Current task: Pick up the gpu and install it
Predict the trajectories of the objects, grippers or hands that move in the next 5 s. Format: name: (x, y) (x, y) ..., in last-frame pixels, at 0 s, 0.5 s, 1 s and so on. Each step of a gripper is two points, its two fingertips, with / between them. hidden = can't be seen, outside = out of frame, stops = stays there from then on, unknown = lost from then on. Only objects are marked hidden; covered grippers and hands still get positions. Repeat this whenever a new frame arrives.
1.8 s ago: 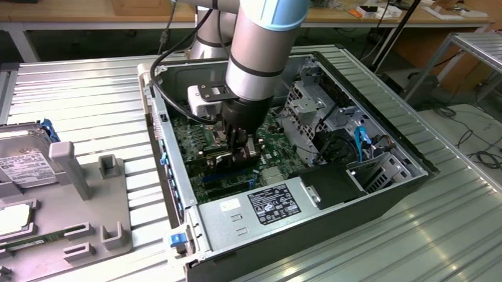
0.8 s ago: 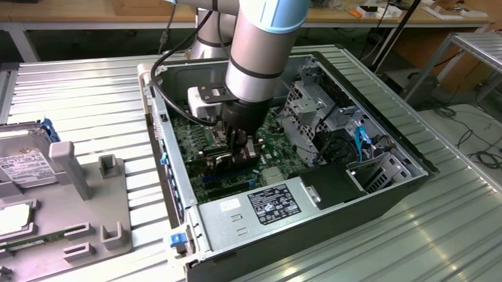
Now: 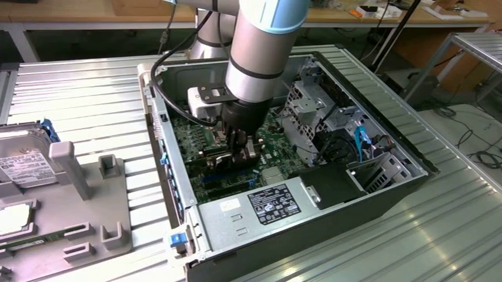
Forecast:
gripper: (228, 157)/(231, 164) (229, 157)/(231, 164) (229, 157)/(231, 164) (229, 157)/(231, 164) (228, 154)/(232, 167) (229, 145)/(234, 158) (229, 144)/(234, 157) (231, 148)/(233, 153) (232, 150)/(232, 150) (232, 150)/(232, 150) (223, 153)/(224, 153)

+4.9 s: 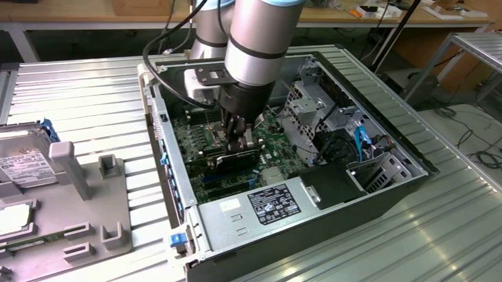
gripper: (227, 152)/(227, 152) (212, 151)/(213, 151) (203, 147)/(203, 147) (191, 148)/(192, 149) (183, 150)/(183, 151) (185, 150)/(185, 150) (186, 152)/(186, 152) (186, 153)/(186, 153) (186, 155)/(186, 155) (185, 154)/(185, 155) (185, 149)/(185, 149)

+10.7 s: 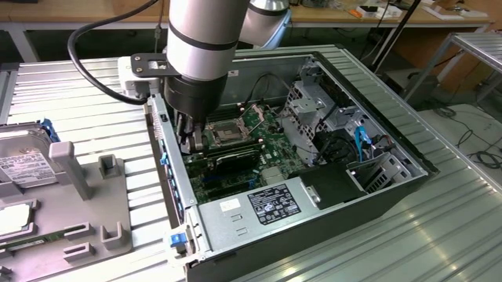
gripper: (183, 151)/(183, 151) (184, 147)/(184, 148) (187, 146)/(187, 146) (193, 144)/(193, 144) (202, 142)/(202, 142) (209, 140)/(209, 141) (211, 142)/(211, 142) (213, 145)/(213, 146) (215, 146)/(215, 147) (219, 147)/(220, 148) (227, 148)/(227, 148)

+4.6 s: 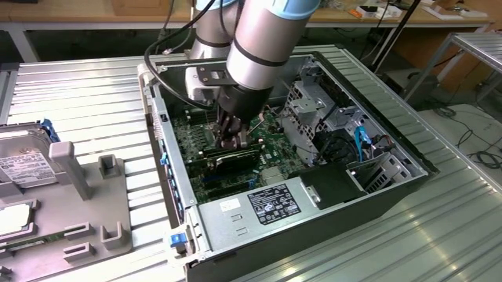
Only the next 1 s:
gripper: (221, 147)/(221, 148) (227, 149)/(227, 149) (229, 155)/(229, 155)

